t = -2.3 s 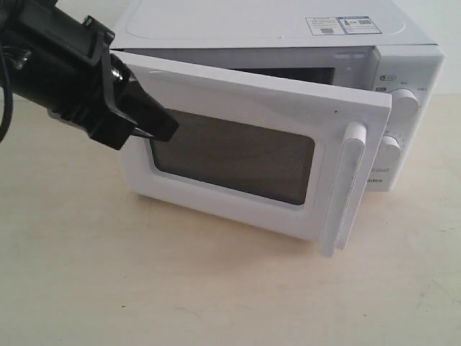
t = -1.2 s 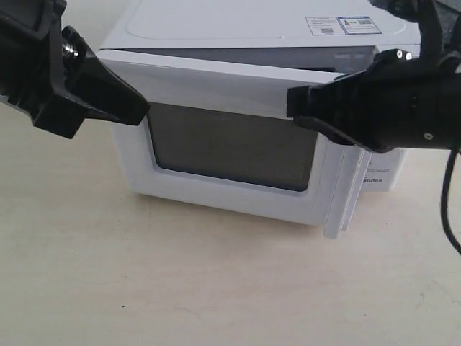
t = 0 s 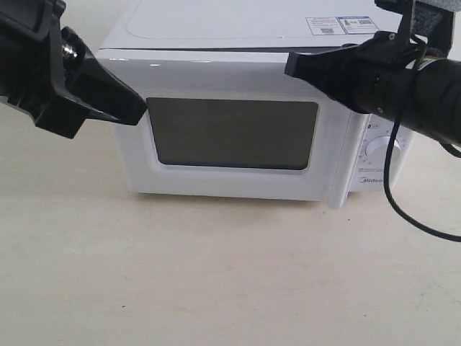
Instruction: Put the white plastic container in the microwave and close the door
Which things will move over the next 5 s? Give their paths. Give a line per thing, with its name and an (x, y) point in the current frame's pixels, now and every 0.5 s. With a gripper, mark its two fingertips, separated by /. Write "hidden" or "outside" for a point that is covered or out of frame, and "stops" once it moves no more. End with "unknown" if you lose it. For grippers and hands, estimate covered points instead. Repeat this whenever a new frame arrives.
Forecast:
robot's left gripper: (145, 114)/(147, 116) (145, 114)/(147, 116) (145, 114)/(147, 116) (144, 113)/(146, 116) (97, 85)/(100, 88) (60, 99)/(62, 102) (69, 91)/(71, 93) (66, 76)/(69, 78) outside outside outside
robot's right gripper: (323, 62)/(323, 62) (316, 75)/(316, 75) (313, 77)/(313, 77) (313, 61)/(313, 61) (371, 54)/(371, 54) outside outside stops

